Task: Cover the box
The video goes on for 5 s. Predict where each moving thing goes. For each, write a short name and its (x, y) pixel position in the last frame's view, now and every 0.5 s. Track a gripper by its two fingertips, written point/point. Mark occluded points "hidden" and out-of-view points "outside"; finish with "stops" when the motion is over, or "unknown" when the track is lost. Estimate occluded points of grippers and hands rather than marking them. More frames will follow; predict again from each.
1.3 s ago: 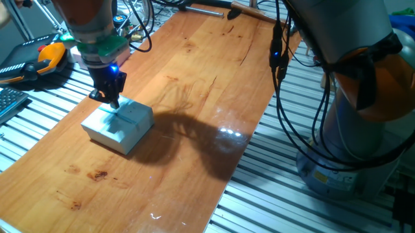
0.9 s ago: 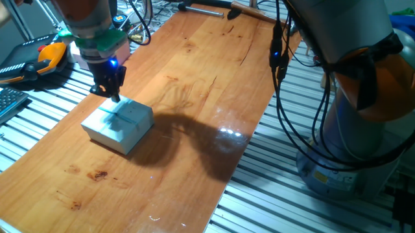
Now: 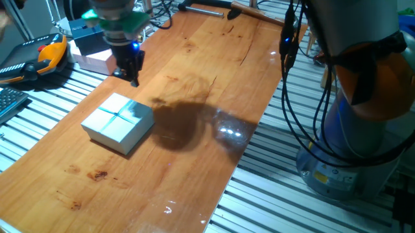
gripper: (135, 85)/(135, 85) (144, 77)/(144, 77) (149, 71)/(149, 71) (150, 70)/(150, 70) (150, 70)/(150, 70) (150, 70)/(150, 70) (150, 70)/(150, 70) (150, 70)/(150, 70) (147, 70)/(147, 70) stops

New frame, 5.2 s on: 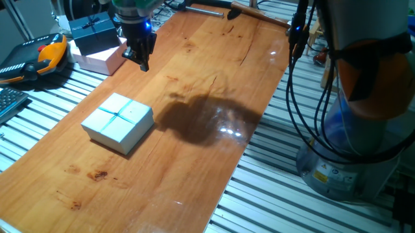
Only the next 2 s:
gripper: (145, 69)/(145, 69) (145, 69)/(145, 69) (145, 69)/(145, 69) (149, 63)/(149, 63) (153, 58)/(153, 58)

